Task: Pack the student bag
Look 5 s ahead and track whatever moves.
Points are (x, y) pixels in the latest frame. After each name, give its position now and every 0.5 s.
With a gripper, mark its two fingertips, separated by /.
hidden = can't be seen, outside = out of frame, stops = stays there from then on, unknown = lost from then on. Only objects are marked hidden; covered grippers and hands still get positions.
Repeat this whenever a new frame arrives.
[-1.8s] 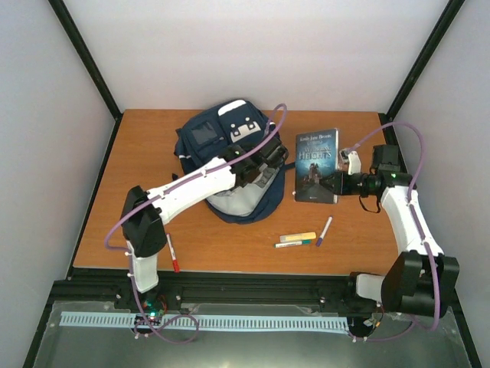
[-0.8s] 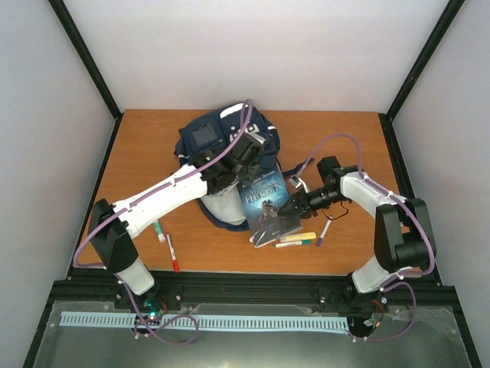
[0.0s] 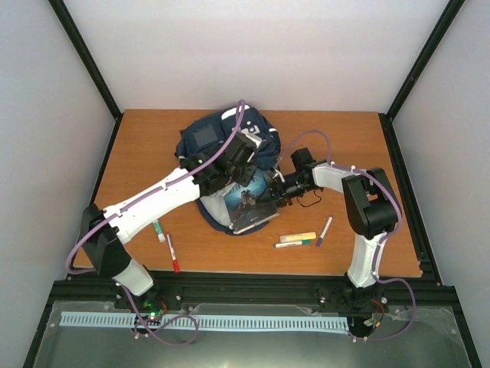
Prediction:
blue paperback book: (248, 196) (243, 183) (243, 183) (243, 184) (243, 184) (242, 180) (241, 170) hidden hidden hidden hidden
robot's left gripper: (245, 163)/(246, 163) (244, 161)/(245, 161) (242, 159)/(243, 160) (241, 159)/(242, 159) (240, 159)/(241, 160) (240, 159)/(241, 160) (241, 160)/(242, 160) (242, 161)/(243, 161) (242, 161)/(243, 161) (242, 161)/(242, 161) (254, 173)/(255, 173)
robot's right gripper: (256, 202)/(258, 204) (249, 188)/(251, 190) (254, 189)/(263, 191) (268, 203)/(275, 197) (261, 212)/(263, 202) (252, 216)/(251, 202) (246, 203)/(246, 192) (240, 186)/(239, 177) (242, 186)/(241, 176) (256, 210)/(258, 196) (290, 193)/(302, 180)

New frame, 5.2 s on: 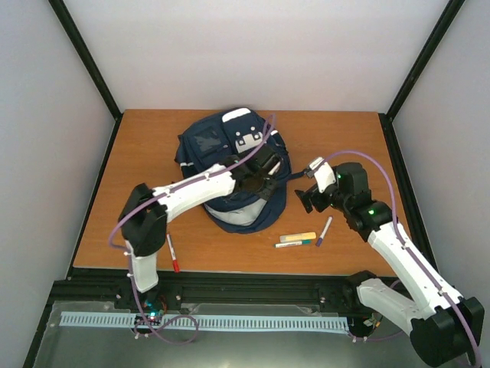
robot's left gripper: (265, 186)/(266, 186) (283, 188)/(284, 189) (265, 173)/(290, 186) (229, 176)/(256, 189) (199, 191)/(218, 193) (210, 195)/(221, 196) (212, 198)/(225, 200) (217, 198)/(219, 198) (220, 196)/(220, 196) (220, 197)/(232, 199) (211, 195)/(225, 192)
robot's right gripper: (296, 191)/(320, 173) (304, 185)/(330, 169) (303, 185)/(330, 169) (301, 186)/(327, 170) (296, 194)/(318, 177) (294, 199)/(314, 182) (294, 199)/(313, 183) (293, 200)/(312, 183) stops

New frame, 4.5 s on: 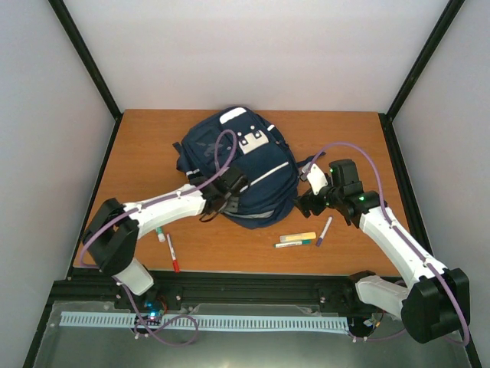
robot's left gripper: (218, 197)/(232, 199) (211, 195)/(225, 192) (213, 196)/(226, 193) (221, 199)/(228, 198) (218, 200)/(228, 198) (215, 203)/(227, 202) (191, 193)/(203, 188) (203, 190)/(207, 187) (214, 191)/(214, 190) (216, 195)/(217, 195) (217, 195)/(217, 195)
robot's right gripper: (293, 201)/(311, 185) (292, 202)/(311, 186) (292, 203)/(310, 187) (291, 204)/(309, 188) (291, 204)/(309, 188) (291, 205)/(308, 189) (271, 194)/(279, 183) (255, 213)/(260, 202) (250, 211)/(252, 200) (235, 216)/(237, 202) (242, 215)/(245, 207)

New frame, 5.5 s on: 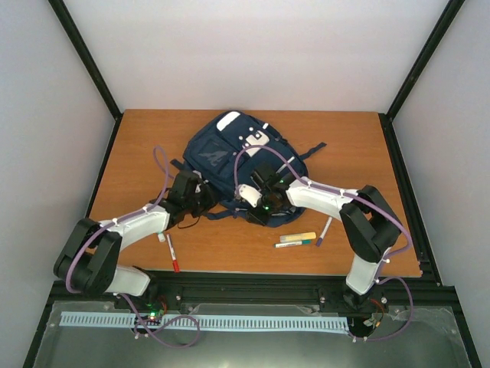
navy blue backpack: (246, 167) (250, 163) (252, 163) (252, 163) (252, 163) (251, 165) (250, 166) (247, 167) (248, 167) (255, 170) (259, 171)
robot's left gripper: (219, 199)/(220, 198) (240, 202)/(241, 201) (244, 201)/(244, 200) (244, 201)/(245, 200) (244, 202)/(245, 202) (246, 202)/(246, 202) (238, 205)/(239, 205) (228, 201)/(228, 200) (219, 190)/(220, 189) (204, 174)/(216, 165) (221, 207)/(231, 201)
robot's right gripper: (249, 220)/(251, 216) (264, 211)/(268, 206) (260, 214)/(267, 206) (261, 211)/(265, 206) (263, 213)/(264, 212) (269, 211)/(269, 210) (287, 218)/(288, 217) (303, 212)/(304, 212) (283, 227)/(283, 226) (249, 233)/(249, 233) (247, 234)/(247, 233)

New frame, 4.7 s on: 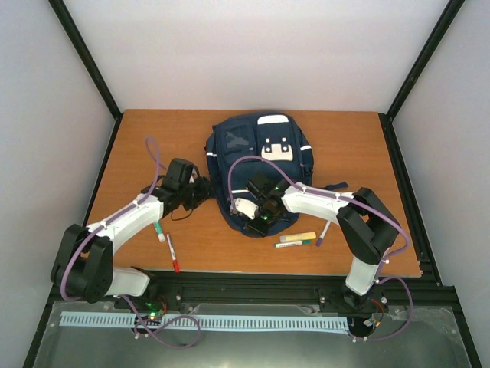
robot's left gripper: (207, 196)/(217, 189) (225, 210)/(233, 205) (227, 212)/(233, 208) (229, 215)/(232, 212) (226, 213)/(226, 213) (225, 213)/(225, 213) (225, 213)/(225, 213) (218, 206)/(218, 206) (216, 206)/(216, 206) (211, 207)/(211, 207) (215, 207)/(215, 207)
robot's right gripper: (248, 233)/(248, 233) (247, 234)/(247, 233) (247, 234)/(247, 233) (246, 234)/(246, 233) (249, 230)/(250, 229) (268, 227)/(269, 226) (271, 222)/(271, 221) (265, 216)/(265, 215) (280, 223)/(281, 223) (308, 212)/(308, 212) (314, 193)/(315, 193)

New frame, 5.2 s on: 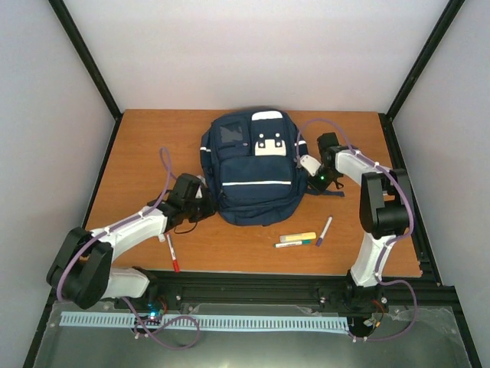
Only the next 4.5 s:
robot's left gripper: (216, 206)/(216, 206) (204, 205)/(218, 199) (221, 216)/(235, 210) (230, 214)/(230, 214) (231, 213)/(231, 213) (232, 211)/(232, 211) (224, 196)/(240, 193) (204, 165)/(232, 168) (193, 177)/(222, 182) (181, 185)/(209, 182)
robot's right gripper: (313, 187)/(314, 187) (311, 186)/(311, 185) (289, 199)/(290, 199) (290, 202)/(290, 201) (301, 194)/(302, 193) (303, 184)/(305, 181) (300, 166)/(322, 148) (297, 173)/(319, 153) (288, 199)/(303, 179) (290, 199)/(307, 180)

